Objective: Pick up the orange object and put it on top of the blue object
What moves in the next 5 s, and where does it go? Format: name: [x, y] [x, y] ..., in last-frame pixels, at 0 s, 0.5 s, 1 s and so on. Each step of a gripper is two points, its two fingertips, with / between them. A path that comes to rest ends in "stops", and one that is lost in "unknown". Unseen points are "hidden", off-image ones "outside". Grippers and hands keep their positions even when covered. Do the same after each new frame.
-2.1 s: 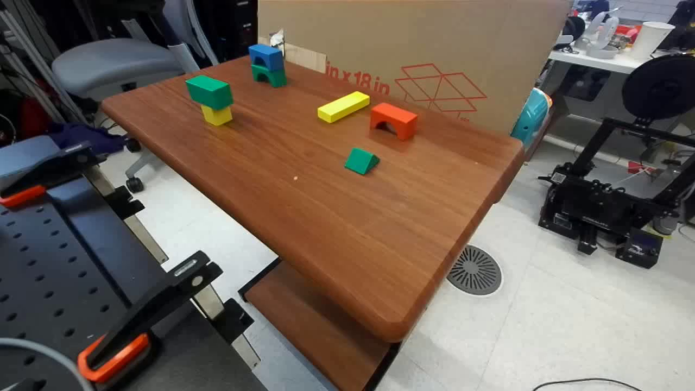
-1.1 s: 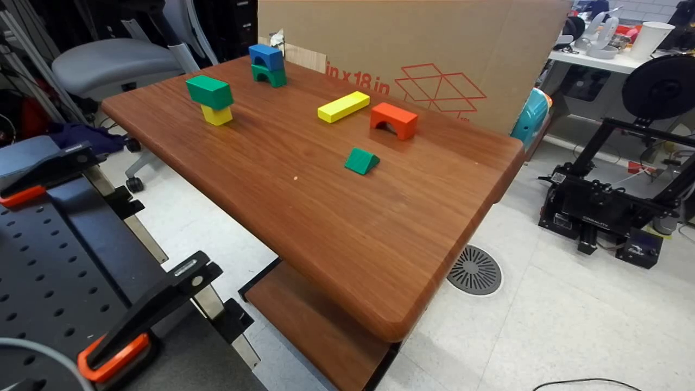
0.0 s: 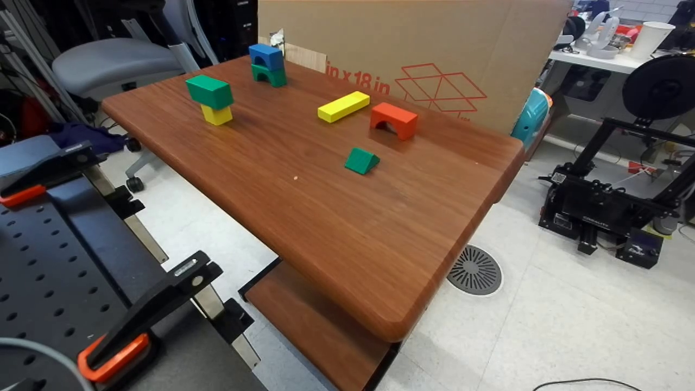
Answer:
gripper: outside outside outside [415, 16]/outside [402, 81]/[362, 56] [409, 102]/[369, 80] [416, 108]/[370, 90] [421, 119]/[370, 103] [427, 121]/[375, 107] [420, 122]/[370, 110] [424, 129]/[373, 117]

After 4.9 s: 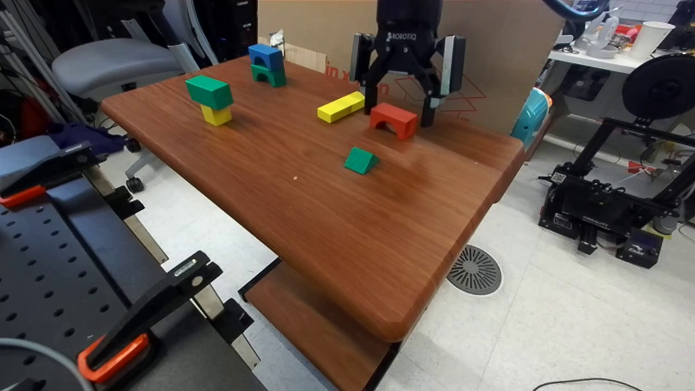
orange arch block: [393, 121] [394, 115] [393, 60] hidden hidden hidden hidden [250, 8] [247, 8] [246, 13] [248, 21]
gripper: [424, 128]/[373, 116] [411, 128]/[375, 119] [410, 70]/[375, 62] outside outside [283, 3]/outside [273, 12]/[248, 8] [262, 13]/[237, 10] [256, 12]/[232, 9] [255, 18]/[232, 14] [254, 29]/[231, 25]

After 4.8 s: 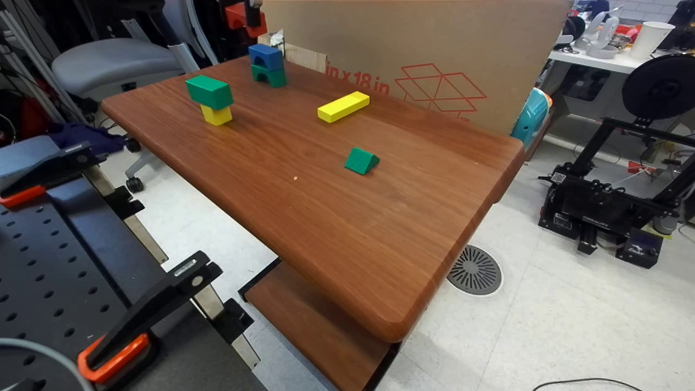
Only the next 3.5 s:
orange arch block: [245, 20] [251, 24] [257, 28] [264, 33] [264, 35] stops
gripper: [255, 25]/[232, 21] [257, 32]/[233, 28] [268, 33]/[244, 28] [273, 39]/[249, 34] [274, 42]/[251, 37] [273, 40]/[249, 35] [277, 34]/[244, 28] [290, 3]/outside

